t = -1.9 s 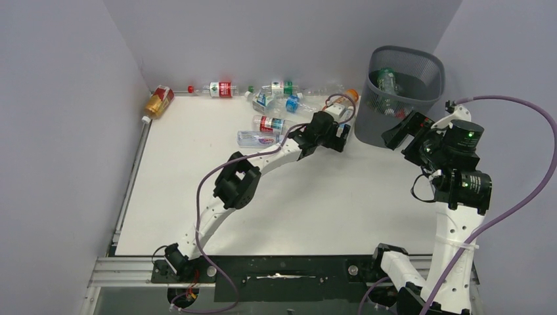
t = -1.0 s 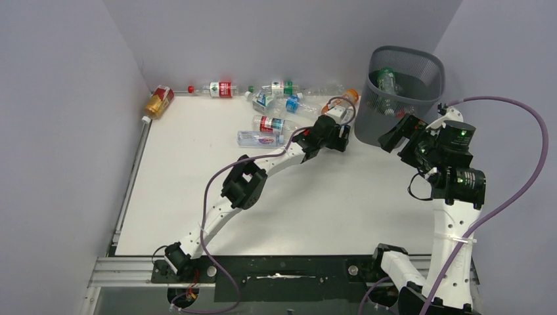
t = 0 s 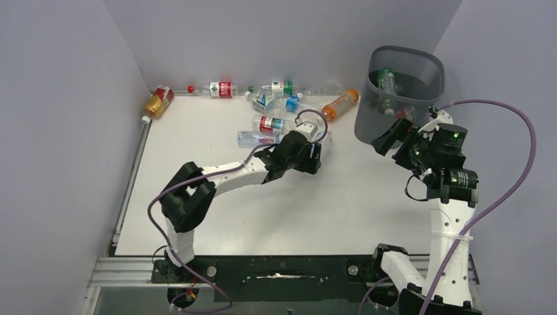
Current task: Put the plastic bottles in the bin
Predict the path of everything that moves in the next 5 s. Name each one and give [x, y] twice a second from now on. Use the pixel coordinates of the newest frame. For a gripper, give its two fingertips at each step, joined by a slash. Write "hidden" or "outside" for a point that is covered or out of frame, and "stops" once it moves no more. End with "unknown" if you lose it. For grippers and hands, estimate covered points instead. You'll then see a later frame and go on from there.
clear bottle with light blue and white label: [323, 144] [321, 145] [324, 156] [325, 157] [324, 157] [323, 157] [330, 149] [337, 142] [362, 118] [406, 82] [417, 77]
robot's left gripper: [305, 159]/[319, 164] [301, 162]/[315, 169] [303, 172]/[317, 179] [305, 173]/[319, 180] [302, 171]/[317, 178] [302, 170]/[316, 178] [305, 171]/[319, 179] [300, 169]/[321, 179] [276, 147]/[298, 152] [264, 150]/[286, 153] [260, 149]/[282, 151]
robot's right gripper: [374, 142]/[397, 154] [353, 140]/[369, 152] [336, 133]/[347, 144] [329, 138]/[341, 149] [324, 142]/[337, 154] [323, 147]/[337, 160] [323, 141]/[333, 152] [328, 129]/[338, 136] [376, 88]/[385, 98] [437, 48]/[445, 61] [434, 45]/[447, 65]

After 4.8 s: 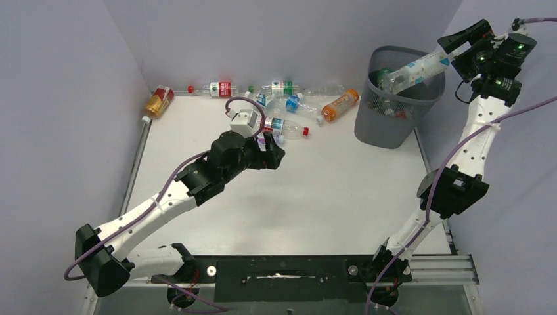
clear bottle with light blue and white label: [420, 70] [411, 91] [408, 97] stops
bluish bottle with purple label: [261, 139] [261, 139] [261, 139] [261, 139] [261, 141] [264, 147] [270, 154] [272, 156] [272, 156] [283, 159] [306, 174]
robot's left gripper: [261, 149]/[283, 151] [261, 153]/[283, 155] [251, 141]/[272, 137] [241, 118]/[261, 118] [243, 124]/[260, 124] [250, 139]/[266, 140] [262, 156]/[279, 161] [259, 164]/[272, 167] [261, 165]/[271, 167] [267, 171]/[277, 174] [291, 186]/[301, 190]
robot's right gripper: [439, 40]/[451, 59] [431, 48]/[446, 66] [382, 77]/[401, 90] [363, 111]/[383, 122] [362, 123]/[383, 133] [360, 131]/[380, 141] [360, 136]/[380, 145] [357, 152]/[377, 160] [353, 168]/[373, 177] [349, 167]/[367, 176] [341, 166]/[355, 175]

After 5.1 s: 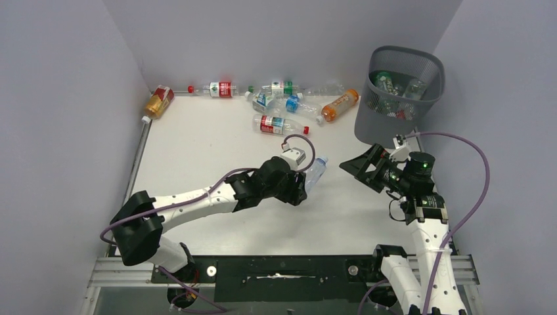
bluish bottle with purple label: [312, 178] [320, 177] [327, 177] [329, 178] [344, 161] [370, 128] [397, 95] [418, 68] [407, 75] [399, 80] [399, 81]
robot's left gripper: [294, 190]/[304, 195] [303, 190]/[313, 196] [311, 189]/[321, 194] [313, 191]/[323, 197] [313, 191]/[323, 197] [308, 179]/[328, 191] [286, 162]/[309, 171] [274, 168]/[297, 176] [261, 159]/[283, 163] [263, 137]/[284, 134] [273, 121]/[293, 124]
robot's right gripper: [341, 165]/[354, 175] [339, 162]/[352, 172] [335, 163]/[347, 173] [331, 163]/[343, 172] [333, 166]/[340, 172] [338, 151]/[345, 155] [414, 76]/[422, 84] [434, 35]/[444, 54] [421, 58]/[433, 76] [379, 108]/[397, 120] [361, 168]/[380, 176]

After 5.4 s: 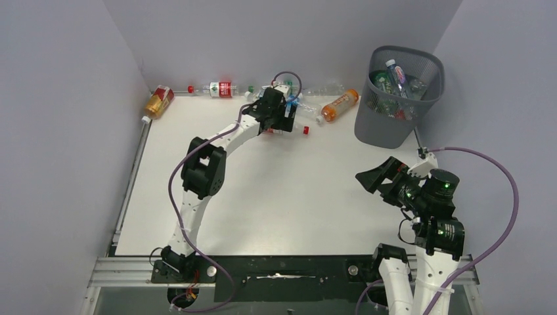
red-capped bottle with red and blue label: [280, 126] [279, 127] [278, 128] [278, 130] [279, 133] [277, 141] [278, 148] [303, 157] [313, 171] [316, 172] [317, 178]
robot's left gripper: [270, 121]/[289, 125] [268, 128]/[286, 132] [262, 142]/[281, 143] [272, 102]/[292, 103] [267, 118]/[286, 120] [263, 139]/[281, 141] [272, 147]/[282, 149] [297, 159]/[307, 162] [311, 172]/[320, 177] [314, 170]/[323, 175] [313, 172]/[326, 180]
robot's right gripper: [358, 174]/[376, 184] [357, 175]/[376, 185] [357, 175]/[375, 185] [357, 175]/[375, 185] [357, 174]/[375, 184] [357, 174]/[375, 184] [356, 173]/[374, 183] [350, 158]/[365, 170] [322, 152]/[337, 161] [318, 153]/[334, 162] [322, 159]/[331, 164]

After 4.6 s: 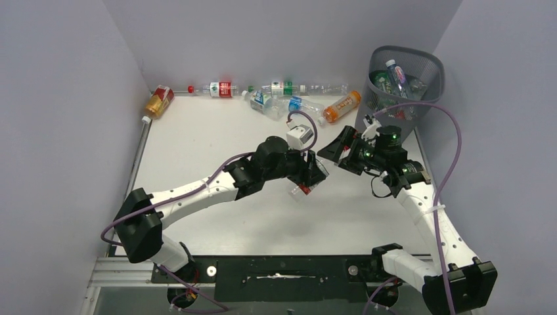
red-capped bottle with red and blue label: [316, 172] [317, 179] [316, 195] [317, 196] [317, 198] [318, 198] [318, 198] [351, 140] [410, 83] stops
robot's left gripper: [314, 170]/[323, 175] [313, 174]/[326, 182] [311, 186]/[326, 196] [309, 183]/[326, 193] [305, 177]/[322, 187] [305, 176]/[322, 186] [304, 174]/[322, 184] [293, 162]/[312, 172] [281, 166]/[300, 175] [276, 166]/[294, 173] [273, 166]/[292, 173]
robot's right gripper: [319, 154]/[334, 162] [323, 161]/[331, 166] [323, 175]/[331, 180] [324, 175]/[332, 181] [325, 177]/[334, 182] [326, 177]/[334, 182] [326, 177]/[334, 182] [355, 126]/[365, 132] [432, 65]/[440, 74] [433, 62]/[440, 71] [411, 58]/[428, 73]

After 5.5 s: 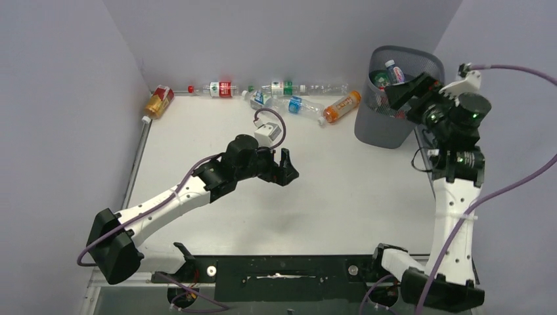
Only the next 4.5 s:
robot's left gripper: [279, 166]/[297, 173] [284, 167]/[302, 174] [295, 165]/[314, 172] [299, 167]/[318, 173] [305, 161]/[324, 167] [311, 163]/[329, 170] [313, 151]/[331, 158] [305, 146]/[322, 152] [297, 153]/[314, 160] [289, 148]/[306, 155]
robot's right gripper: [386, 88]/[407, 99] [334, 170]/[351, 177] [332, 173]/[350, 179] [330, 182]/[348, 187] [330, 188]/[348, 194] [331, 192]/[350, 196] [332, 191]/[351, 196] [335, 183]/[354, 189] [337, 180]/[356, 187] [338, 178]/[358, 183]

